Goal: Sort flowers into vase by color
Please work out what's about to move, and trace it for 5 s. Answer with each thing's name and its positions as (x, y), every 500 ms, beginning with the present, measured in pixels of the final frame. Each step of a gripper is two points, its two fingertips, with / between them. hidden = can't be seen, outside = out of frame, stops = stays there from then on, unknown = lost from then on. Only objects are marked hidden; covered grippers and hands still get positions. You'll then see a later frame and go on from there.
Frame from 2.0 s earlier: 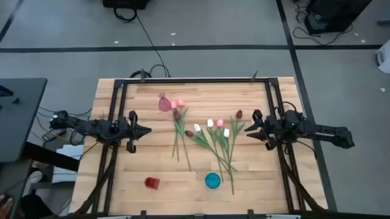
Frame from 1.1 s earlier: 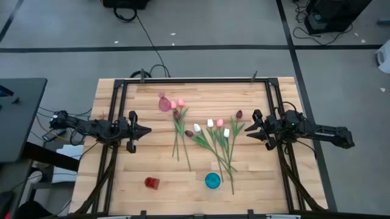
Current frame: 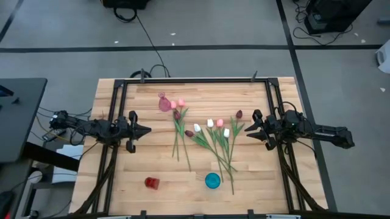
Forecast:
robot's left gripper: (151, 129)/(151, 130) (148, 126)/(148, 127) (148, 125)/(148, 126) (148, 125)/(148, 126) (148, 117)/(149, 120) (148, 119)/(149, 124) stops
robot's right gripper: (246, 135)/(244, 131) (246, 135)/(244, 131) (253, 122)/(252, 117) (241, 116)/(241, 114) (240, 120)/(242, 119) (225, 135)/(229, 131) (227, 145)/(231, 142) (234, 133)/(238, 130) (235, 122)/(239, 120) (236, 122)/(239, 121) (234, 119)/(234, 119)

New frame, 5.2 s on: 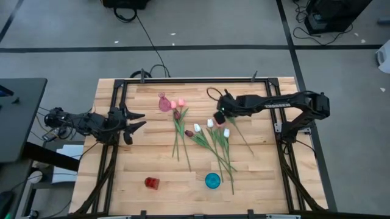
dark red tulip: (234, 125) (195, 108) (171, 89) (168, 81) (166, 73) (165, 73) (165, 73) (163, 75) (163, 87) (167, 88) (167, 88)
robot's left gripper: (145, 116)/(146, 122) (149, 116)/(150, 122) (152, 109)/(154, 115) (151, 107)/(153, 112) stops
robot's right gripper: (223, 110)/(223, 110) (186, 94)/(186, 93) (168, 78)/(168, 77) (163, 64)/(163, 63) (164, 63)/(164, 62) (161, 65)/(161, 65) (163, 63)/(163, 62) (161, 66)/(161, 65) (163, 85)/(164, 78) (175, 85)/(178, 73) (197, 112)/(201, 103)

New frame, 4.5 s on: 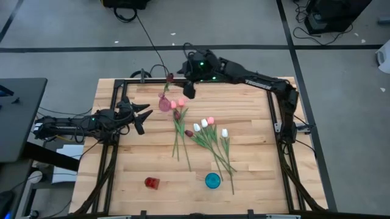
pink tulip: (219, 145) (219, 145) (219, 145) (219, 145) (219, 143) (212, 134) (186, 127) (162, 140) (153, 153) (145, 164) (138, 175)
robot's left gripper: (150, 105)/(152, 111) (150, 105)/(152, 111) (150, 105)/(152, 111) (150, 105)/(152, 111) (150, 105)/(152, 111) (150, 107)/(153, 112) (161, 123)/(161, 129) (158, 119)/(158, 126) (151, 117)/(151, 124) (148, 116)/(148, 123) (148, 117)/(148, 123)
robot's right gripper: (175, 85)/(178, 73) (197, 112)/(201, 103) (213, 136)/(218, 131) (214, 150)/(219, 146) (216, 148)/(219, 145) (225, 134)/(225, 134) (179, 132)/(179, 131) (162, 145)/(162, 145) (146, 165)/(146, 165) (139, 181)/(138, 181) (141, 180)/(141, 179)

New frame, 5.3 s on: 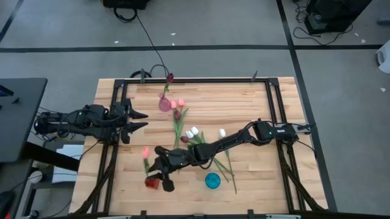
pink tulip: (147, 165) (154, 164) (159, 164) stops
white tulip: (229, 159) (229, 159) (229, 159) (229, 159) (229, 159) (229, 159) (229, 157) (225, 152) (215, 144) (207, 151) (200, 156)
robot's right gripper: (147, 179)/(146, 174) (159, 176)/(158, 168) (184, 164)/(185, 157) (202, 154)/(204, 148) (226, 147)/(230, 144) (228, 157)/(232, 154) (228, 160)/(232, 157) (231, 155)/(231, 155) (217, 148)/(217, 148) (206, 157)/(206, 156) (201, 162)/(201, 162)

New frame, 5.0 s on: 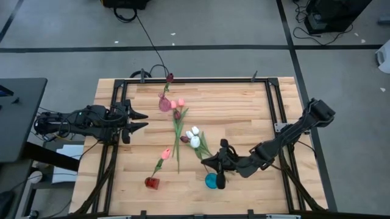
white tulip: (200, 156) (207, 165) (213, 168) (211, 168) stops
robot's right gripper: (201, 162)/(201, 162) (209, 173)/(209, 172) (214, 177)/(215, 170) (226, 163)/(228, 157) (211, 148)/(214, 144) (202, 147)/(204, 143) (198, 147)/(201, 143) (207, 150)/(210, 144) (208, 151)/(211, 146) (207, 151)/(209, 147) (210, 147)/(210, 146)

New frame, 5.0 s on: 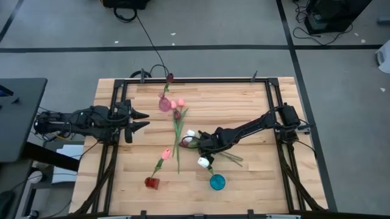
white tulip: (213, 148) (216, 139) (219, 125) (218, 146) (214, 162) (210, 171) (209, 174) (208, 177) (213, 154) (216, 133) (219, 133)
white tulip: (212, 148) (216, 138) (217, 126) (216, 149) (211, 167) (207, 177) (206, 179) (205, 182) (210, 158) (214, 134) (218, 128)
robot's right gripper: (210, 147)/(210, 146) (214, 138)/(214, 138) (218, 127)/(218, 127) (220, 151)/(220, 150) (213, 168)/(214, 168) (208, 175)/(208, 174) (206, 180)/(206, 180) (208, 179)/(208, 178) (217, 159)/(217, 159) (215, 127)/(215, 127) (218, 125)/(220, 122)

